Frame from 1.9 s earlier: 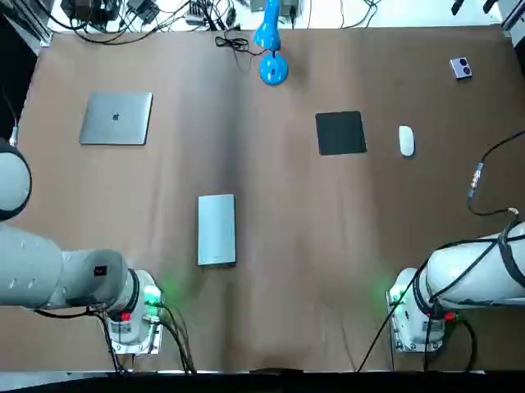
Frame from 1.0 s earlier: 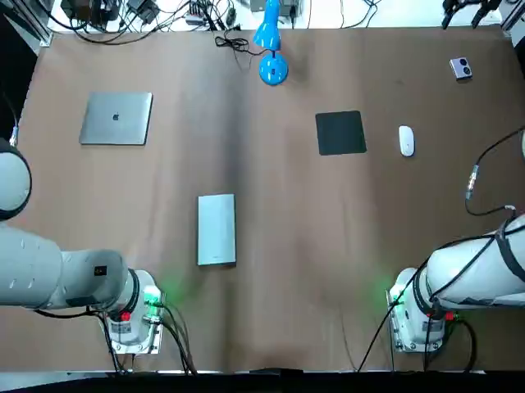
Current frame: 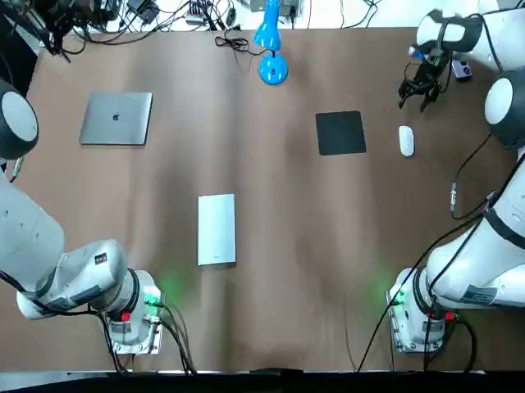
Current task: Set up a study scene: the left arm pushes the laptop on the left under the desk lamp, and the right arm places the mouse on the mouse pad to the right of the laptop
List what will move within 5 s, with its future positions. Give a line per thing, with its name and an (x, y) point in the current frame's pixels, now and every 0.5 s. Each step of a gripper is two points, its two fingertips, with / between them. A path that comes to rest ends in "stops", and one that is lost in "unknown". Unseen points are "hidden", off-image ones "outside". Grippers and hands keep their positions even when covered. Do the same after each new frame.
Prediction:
silver laptop: (116, 118) (116, 118) (116, 118) (116, 118) (118, 118) (121, 117) (129, 114) (148, 110) (169, 108) (190, 106) (204, 107)
white computer mouse: (406, 141) (406, 141) (406, 141) (409, 142) (409, 142) (409, 142) (407, 137) (392, 118) (353, 99) (345, 116) (342, 122)
left gripper: (69, 62)/(80, 43) (66, 90)/(77, 67) (70, 115)/(76, 91) (80, 125)/(84, 102) (81, 133)/(86, 110) (85, 133)/(90, 108) (95, 130)/(100, 105) (113, 126)/(119, 101) (135, 122)/(139, 98) (155, 120)/(159, 97) (172, 122)/(174, 97)
right gripper: (400, 107)/(422, 111) (402, 125)/(424, 129) (399, 134)/(421, 139) (401, 138)/(421, 141) (398, 139)/(418, 141) (399, 141)/(417, 142) (398, 138)/(416, 137) (383, 117)/(401, 117) (345, 97)/(363, 98) (336, 112)/(355, 114) (334, 117)/(353, 118)

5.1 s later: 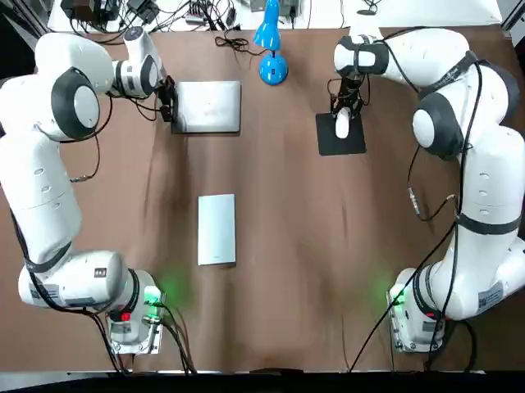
silver laptop: (206, 107) (227, 108) (239, 110) (254, 114) (265, 117) (269, 118) stops
left gripper: (174, 122)/(176, 97) (194, 125)/(196, 99) (206, 127)/(207, 101) (221, 133)/(221, 106) (233, 137)/(231, 111) (231, 132)/(230, 107) (214, 114)/(216, 90) (197, 97)/(202, 73) (157, 77)/(167, 52) (130, 57)/(148, 38) (90, 34)/(108, 20)
right gripper: (334, 117)/(353, 119) (333, 118)/(354, 119) (334, 113)/(356, 114) (350, 86)/(373, 88) (373, 52)/(398, 56) (393, 32)/(419, 35) (413, 18)/(439, 22) (432, 5)/(459, 9) (448, 0)/(477, 3) stops

